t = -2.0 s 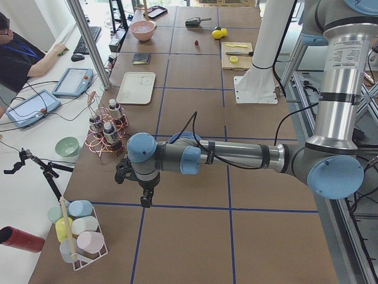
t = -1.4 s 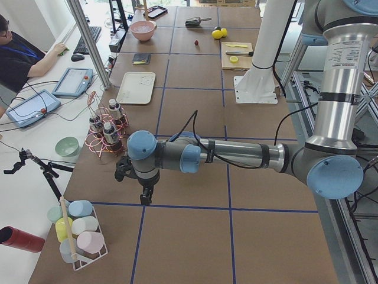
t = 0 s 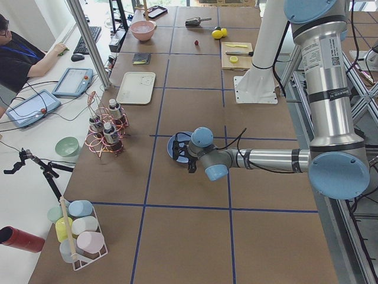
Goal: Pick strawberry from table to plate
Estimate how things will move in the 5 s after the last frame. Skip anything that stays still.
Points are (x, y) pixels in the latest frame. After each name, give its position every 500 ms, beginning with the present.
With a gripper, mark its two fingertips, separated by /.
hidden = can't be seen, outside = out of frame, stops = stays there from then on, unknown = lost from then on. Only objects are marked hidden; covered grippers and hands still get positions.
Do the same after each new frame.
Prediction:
blue plate: (184, 147) (184, 147) (184, 147) (183, 143) (179, 124) (175, 105) (181, 89) (189, 84) (192, 85) stops
robot's left gripper: (189, 169)/(189, 153) (185, 167)/(185, 154) (186, 168)/(186, 157) (186, 165)/(186, 162) (189, 155)/(189, 154) (179, 124)/(179, 123) (186, 94)/(185, 93) (197, 93)/(197, 92) (197, 94)/(196, 93) (195, 95)/(193, 89) (188, 90)/(185, 78)
robot's right gripper: outside outside outside outside outside outside (182, 3)/outside (182, 9)/(184, 5) (181, 15)/(183, 12) (183, 20)/(184, 16) (189, 29)/(190, 25)

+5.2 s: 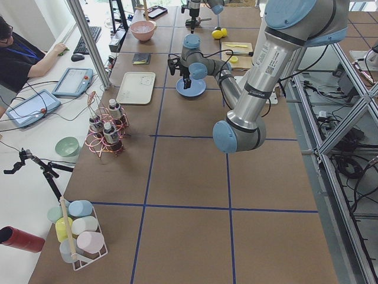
small red strawberry: hidden hidden hidden (196, 43) (196, 43) (196, 43) (196, 43) (193, 42) (191, 42) (189, 43) (192, 62)
robot's left gripper: (185, 89)/(182, 77) (177, 88)/(174, 76) (177, 88)/(174, 76) (177, 88)/(174, 76) (177, 89)/(173, 76) (177, 89)/(173, 76) (177, 90)/(174, 77) (177, 90)/(174, 78) (174, 90)/(171, 78) (161, 103)/(161, 91) (149, 127)/(154, 115)
robot's right gripper: (192, 33)/(193, 28) (195, 42)/(195, 37) (196, 44)/(196, 39) (197, 45)/(197, 40) (197, 44)/(197, 41) (197, 44)/(197, 41) (196, 44)/(196, 41) (196, 43)/(196, 41) (194, 38)/(194, 36) (188, 44)/(188, 42) (191, 64)/(191, 62)

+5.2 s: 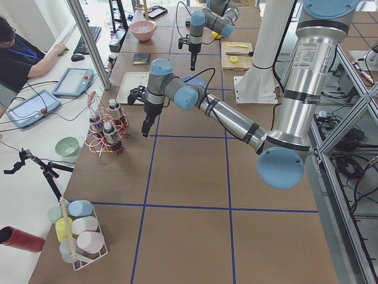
small red strawberry: (193, 69) (190, 79) (189, 85) (187, 88) (186, 92) stops
robot's left gripper: (146, 136)/(152, 123) (140, 156)/(149, 143) (139, 161)/(148, 148) (139, 163)/(148, 150) (138, 163)/(148, 150) (138, 166)/(147, 152) (143, 186)/(152, 169) (160, 203)/(167, 183) (164, 206)/(170, 186) stops
robot's right gripper: (192, 70)/(192, 67) (190, 82)/(190, 79) (188, 84)/(189, 82) (188, 86)/(188, 83) (188, 87)/(188, 80) (184, 74)/(186, 66) (179, 40)/(179, 33) (178, 14)/(177, 9) (184, 3)/outside (189, 3)/outside (188, 4)/outside

